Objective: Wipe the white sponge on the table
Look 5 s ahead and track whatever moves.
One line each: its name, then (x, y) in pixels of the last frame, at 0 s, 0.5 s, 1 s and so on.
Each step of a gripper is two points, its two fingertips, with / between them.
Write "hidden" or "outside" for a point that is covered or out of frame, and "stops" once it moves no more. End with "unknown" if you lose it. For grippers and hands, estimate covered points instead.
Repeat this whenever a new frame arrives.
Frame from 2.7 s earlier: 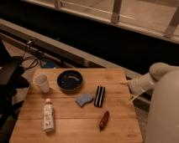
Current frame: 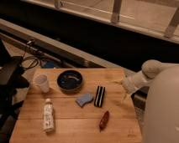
robot's right gripper: (111, 85)/(122, 102) (109, 85)/(120, 102) (107, 83)/(119, 100) (94, 80)/(108, 94) (81, 80)/(96, 93) (77, 82)/(93, 94) (75, 84)/(91, 95) (75, 85)/(90, 95) (74, 85)/(90, 94) (74, 85)/(89, 95) (75, 89)/(90, 99)

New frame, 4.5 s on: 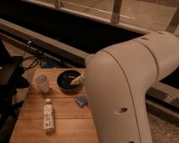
blue-grey sponge: (84, 100) (84, 100) (84, 100) (84, 100) (84, 100) (80, 100) (75, 98) (76, 102) (78, 105) (79, 99) (74, 95)
robot's right gripper: (74, 85)/(89, 95) (75, 89)/(90, 99) (76, 93)/(90, 103) (78, 95)/(91, 105) (81, 97)/(89, 103) (83, 98)/(86, 101) (80, 97)/(83, 100) (77, 102)/(81, 104) (82, 105)/(86, 108) (83, 97)/(87, 100) (77, 94)/(81, 97)

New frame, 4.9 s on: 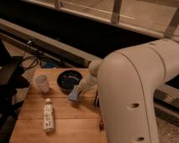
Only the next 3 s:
blue-grey sponge: (74, 94) (75, 102) (76, 99) (77, 96) (73, 100) (81, 104) (85, 98)
robot's right gripper: (78, 93)/(82, 96) (78, 101)/(82, 103) (89, 100)/(93, 103) (85, 95)/(88, 97) (76, 98)/(80, 100) (85, 104)/(88, 107) (89, 97)/(93, 100)

